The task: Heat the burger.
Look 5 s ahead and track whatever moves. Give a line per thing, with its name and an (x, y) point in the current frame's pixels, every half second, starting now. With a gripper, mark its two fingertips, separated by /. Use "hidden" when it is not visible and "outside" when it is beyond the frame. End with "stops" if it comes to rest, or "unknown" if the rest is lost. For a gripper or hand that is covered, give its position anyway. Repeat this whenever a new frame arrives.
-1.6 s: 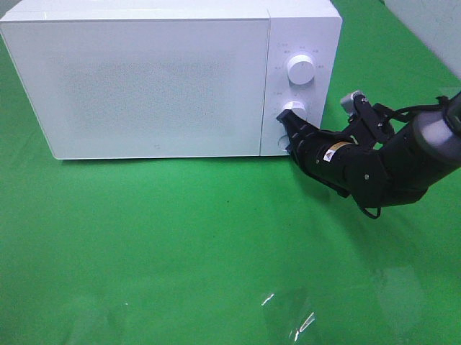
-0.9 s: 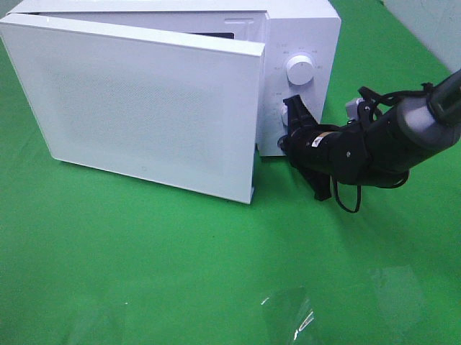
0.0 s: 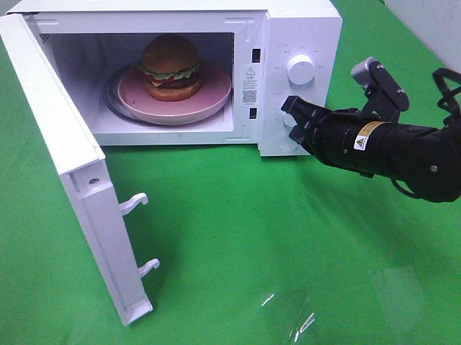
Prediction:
right gripper: (292, 132)/(294, 136) (268, 111)/(271, 116) (244, 90)/(248, 97) (222, 96)/(226, 116) (202, 95)/(205, 129) (188, 91)/(188, 129) (187, 90)/(187, 126) (193, 98)/(193, 123) (194, 104)/(194, 121) (192, 107)/(192, 119) (191, 109)/(191, 117)

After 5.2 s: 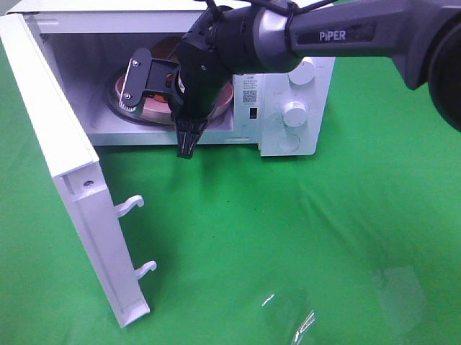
pink plate: (174, 91) (170, 103) (168, 112) (175, 123) (189, 137) (209, 149) (252, 166) (314, 196) (362, 222) (401, 232) (435, 210)
burger top bun with lettuce and cheese: (174, 60) (169, 70) (163, 78) (166, 88) (176, 102) (192, 113) (227, 128) (269, 159) (279, 178) (286, 180) (286, 181)
burger bottom bun with patty: (175, 86) (170, 97) (165, 107) (169, 118) (180, 133) (197, 144) (237, 159) (296, 186) (345, 202) (387, 207) (429, 189)
right gripper: (192, 109)/(192, 117) (196, 116)/(197, 125) (202, 121)/(203, 131) (215, 130)/(217, 139) (236, 143)/(238, 153) (262, 154)/(264, 164) (308, 170)/(310, 180) (369, 202)/(372, 212) (415, 236)/(417, 247) (443, 248)/(445, 259) (454, 238)/(454, 249)

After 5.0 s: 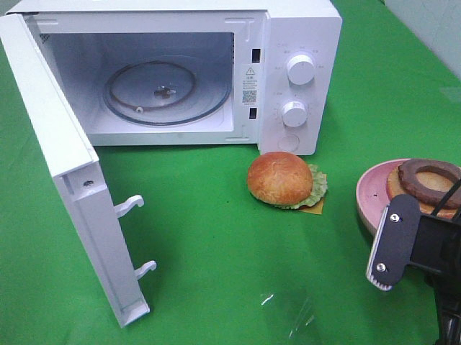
white microwave door: (68, 159) (68, 159) (68, 159) (68, 159) (68, 159) (68, 159) (68, 159) (68, 159) (84, 152) (145, 98) (144, 90)
pink plate: (435, 210) (430, 229) (431, 234) stops
burger bottom bun with patty: (429, 189) (425, 206) stops
right gripper: (454, 238)/(454, 249) (436, 252)/(432, 270) (405, 198)/(405, 230) (441, 183)/(451, 217) outside outside outside outside outside outside outside
left gripper: outside outside outside outside outside outside outside outside (53, 127)/(55, 145) (143, 102)/(139, 111) (247, 85)/(243, 96)

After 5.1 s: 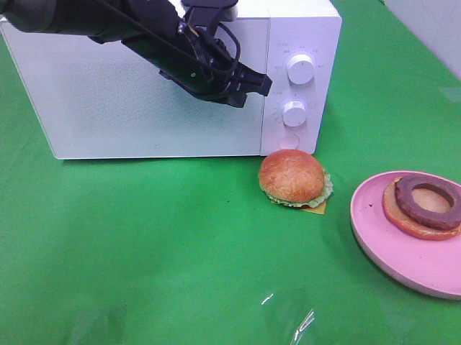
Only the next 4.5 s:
left gripper: (268, 82)/(264, 93) (217, 17)/(199, 40) (81, 6)/(72, 17) outside outside outside outside outside outside outside

